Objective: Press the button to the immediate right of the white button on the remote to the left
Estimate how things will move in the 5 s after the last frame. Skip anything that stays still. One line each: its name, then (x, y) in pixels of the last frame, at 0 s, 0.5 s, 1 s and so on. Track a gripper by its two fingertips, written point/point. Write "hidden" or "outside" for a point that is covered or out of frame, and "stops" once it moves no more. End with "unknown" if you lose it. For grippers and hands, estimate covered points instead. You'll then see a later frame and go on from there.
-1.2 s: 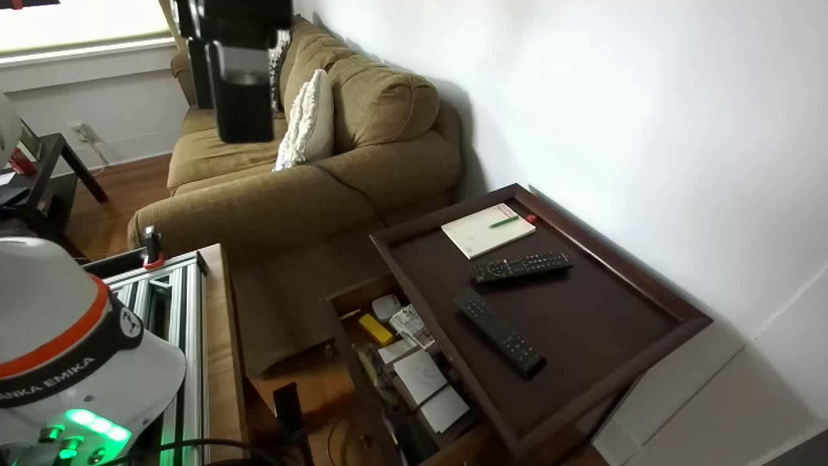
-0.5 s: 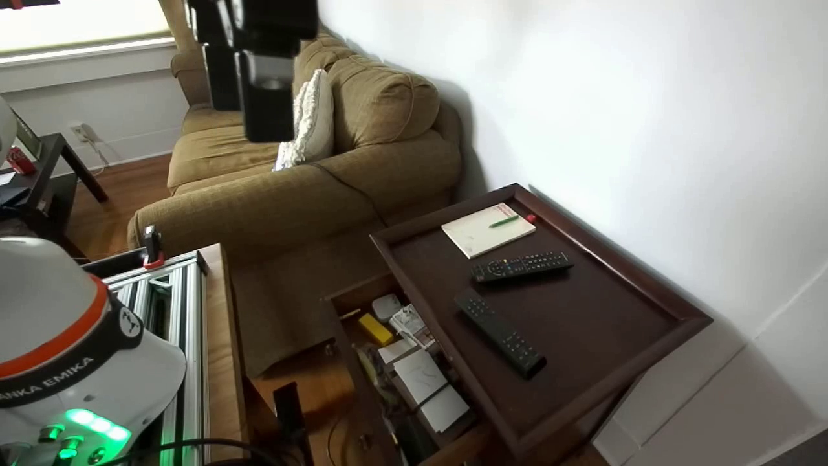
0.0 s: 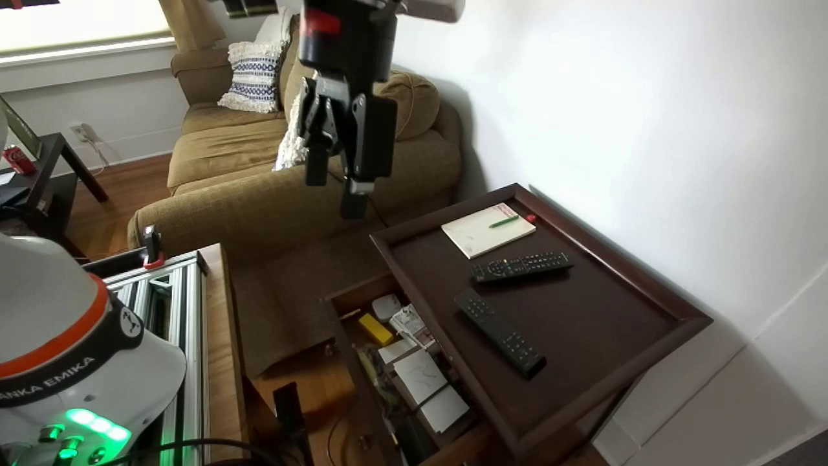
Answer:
gripper: (353, 218)/(318, 188) (421, 235)/(387, 204) (474, 230)/(443, 204) (480, 230)/(449, 205) (493, 221)/(467, 193) (504, 239)/(496, 226) (510, 248)/(510, 248) (509, 259)/(509, 258) stops

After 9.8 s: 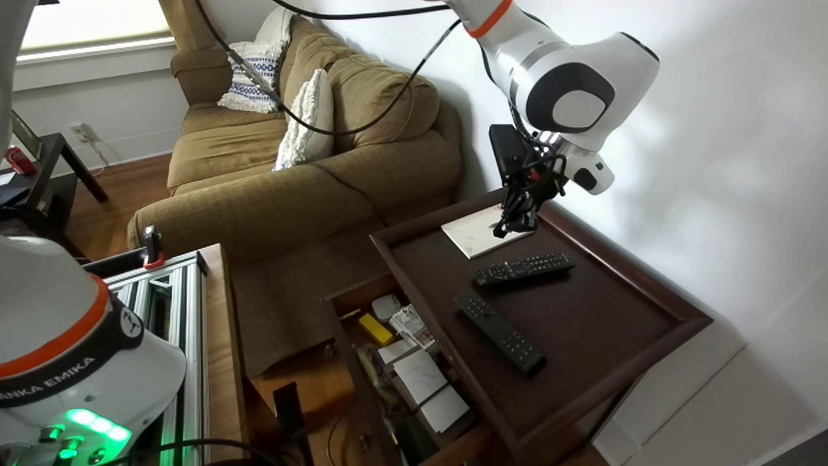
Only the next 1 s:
gripper: (499, 238)/(499, 238) (509, 226)/(497, 209) (506, 216)/(478, 188)

